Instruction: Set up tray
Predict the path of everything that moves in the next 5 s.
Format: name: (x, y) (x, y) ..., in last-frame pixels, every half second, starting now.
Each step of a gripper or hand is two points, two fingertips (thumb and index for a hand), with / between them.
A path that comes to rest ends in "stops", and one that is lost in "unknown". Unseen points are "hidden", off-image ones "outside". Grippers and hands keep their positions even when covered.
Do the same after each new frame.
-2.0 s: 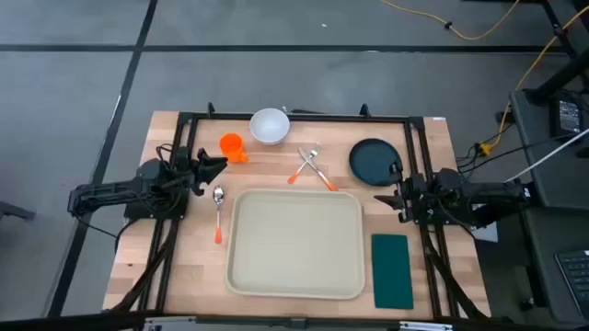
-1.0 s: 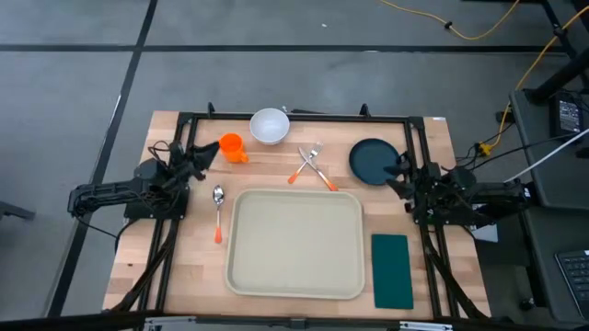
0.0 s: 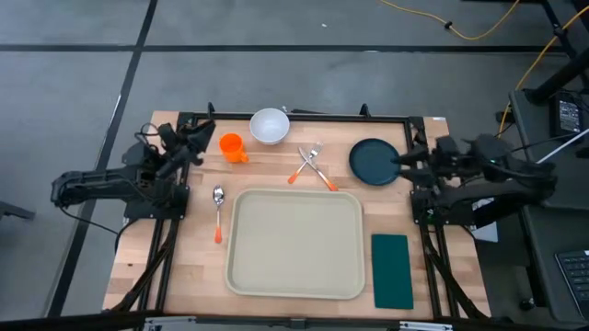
orange cup: (233, 148) (233, 148) (233, 148) (233, 148) (233, 148) (233, 148) (233, 148) hidden hidden (254, 200) (253, 202)
robot's left gripper: (216, 120)/(217, 123) (238, 116)/(242, 124) (224, 138)/(229, 147) (234, 144)/(238, 156) (233, 144)/(237, 155) (235, 150)/(238, 157) (241, 154)/(241, 154) (254, 198)/(254, 198) (258, 218)/(258, 219) (257, 211)/(257, 211) (256, 213)/(256, 213)
robot's right gripper: (392, 172)/(389, 161) (358, 166)/(357, 155) (350, 175)/(350, 163) (350, 176)/(350, 165) (350, 176)/(351, 165) (350, 176)/(351, 165) (350, 176)/(351, 165) (350, 175)/(350, 163) (352, 182)/(352, 171) (354, 185)/(354, 174) (355, 185)/(355, 175)

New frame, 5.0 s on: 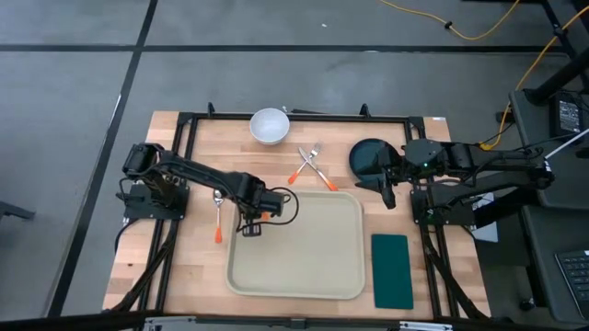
dark blue plate: (375, 162) (375, 162) (375, 162) (375, 162) (372, 163) (368, 169) (366, 171) (366, 171) (366, 170) stops
robot's left gripper: (256, 213)/(256, 213) (253, 212)/(254, 215) (254, 197)/(257, 209) (266, 160)/(273, 173) (270, 156)/(277, 168) (270, 157)/(277, 169) (271, 161)/(278, 173) (272, 162)/(278, 175) (272, 162)/(279, 175) (272, 162)/(279, 175) (249, 144)/(259, 155)
robot's right gripper: (355, 185)/(355, 175) (355, 185)/(355, 175) (356, 186)/(356, 175) (364, 179)/(370, 170) (359, 182)/(369, 172) (357, 186)/(365, 175) (353, 193)/(361, 183) (348, 191)/(356, 181) (349, 190)/(357, 179) (354, 183)/(356, 180) (356, 189)/(356, 188)

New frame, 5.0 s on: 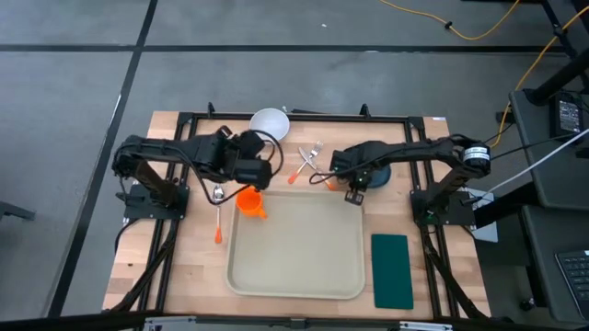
dark blue plate: (367, 165) (332, 173) (298, 238) (276, 249) (274, 243) (273, 249) (271, 249) (269, 252) (266, 254) stops
robot's left gripper: (249, 144)/(259, 155) (225, 116)/(237, 126) (209, 104)/(219, 116) (206, 104)/(216, 116) (207, 105)/(216, 117) (207, 105)/(217, 117) (207, 105)/(217, 117) (208, 107)/(218, 119) (209, 109)/(219, 121) (218, 120)/(225, 133) (256, 121)/(262, 134)
robot's right gripper: (356, 189)/(356, 188) (337, 198)/(337, 198) (313, 265)/(313, 264) (279, 275)/(279, 275) (281, 269)/(281, 269) (284, 276)/(284, 276) (275, 283)/(275, 282) (273, 286)/(272, 283) (280, 279)/(278, 267) (298, 205)/(302, 194) (340, 134)/(347, 124)

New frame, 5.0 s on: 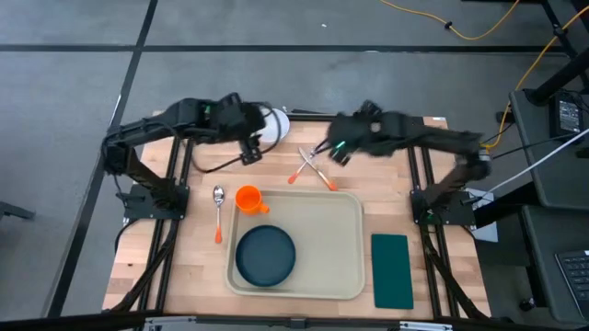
white bowl: (270, 126) (270, 126) (270, 126) (270, 127) (272, 129) (275, 133) (278, 136) (285, 169) (272, 225) (267, 248) (267, 253)
robot's left gripper: (256, 121)/(262, 134) (279, 133)/(282, 143) (279, 133)/(283, 146) (278, 136)/(283, 147) (272, 137)/(278, 147) (275, 148)/(275, 149) (291, 154)/(291, 154) (290, 189)/(290, 189) (273, 258)/(273, 258) (267, 275)/(267, 275) (270, 273)/(270, 280)
robot's right gripper: (340, 134)/(347, 124) (357, 138)/(362, 129) (355, 143)/(359, 133) (355, 137)/(359, 127) (354, 138)/(357, 128) (353, 136)/(356, 126) (353, 136)/(356, 125) (353, 137)/(357, 127) (354, 139)/(358, 131) (353, 151)/(357, 143) (361, 165)/(364, 157)

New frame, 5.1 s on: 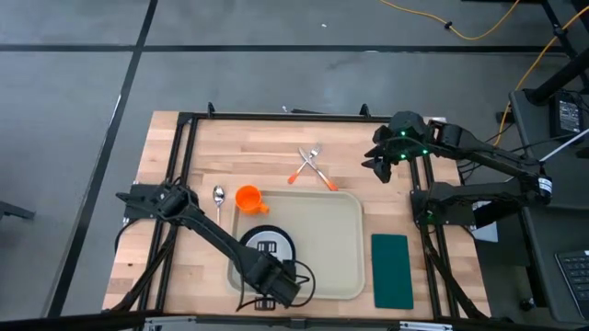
hand on the left: outside outside outside (99, 13)/(92, 19) (18, 118)/(13, 125) outside outside outside outside outside outside
hand on the right: outside outside outside (194, 17)/(199, 23) (119, 74)/(124, 80) (32, 252)/(55, 238) outside outside outside outside outside
robot's left gripper: (271, 271)/(271, 281) (262, 260)/(263, 278) (273, 243)/(278, 259) (272, 210)/(279, 225) (265, 190)/(273, 205) (265, 191)/(273, 206) (265, 191)/(273, 206) (265, 191)/(273, 206) (265, 191)/(273, 206) stops
robot's right gripper: (362, 165)/(365, 157) (363, 166)/(366, 158) (379, 191)/(381, 183) (387, 216)/(388, 208) (396, 234)/(400, 227) (391, 238)/(400, 229) (396, 240)/(406, 232) stops

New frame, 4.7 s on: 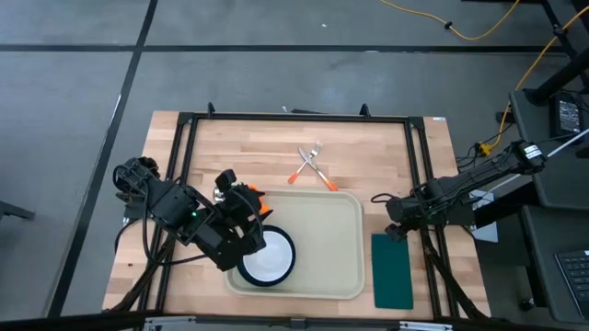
green napkin: (392, 271) (392, 271) (392, 271) (392, 272) (391, 273) (390, 274) (389, 274) (387, 273) (385, 262) (377, 242) (356, 239)
robot's left gripper: (265, 195)/(272, 210) (265, 195)/(272, 211) (265, 199)/(271, 214) (265, 202)/(272, 218) (266, 207)/(272, 223) stops
robot's right gripper: (393, 240)/(403, 233) (393, 240)/(403, 233) (392, 237)/(402, 230) (395, 240)/(407, 234) (396, 250)/(407, 243) (396, 249)/(407, 243) (400, 245)/(400, 244) (392, 249)/(392, 249) (398, 239)/(398, 239) (391, 229)/(391, 229) (375, 228)/(375, 228)

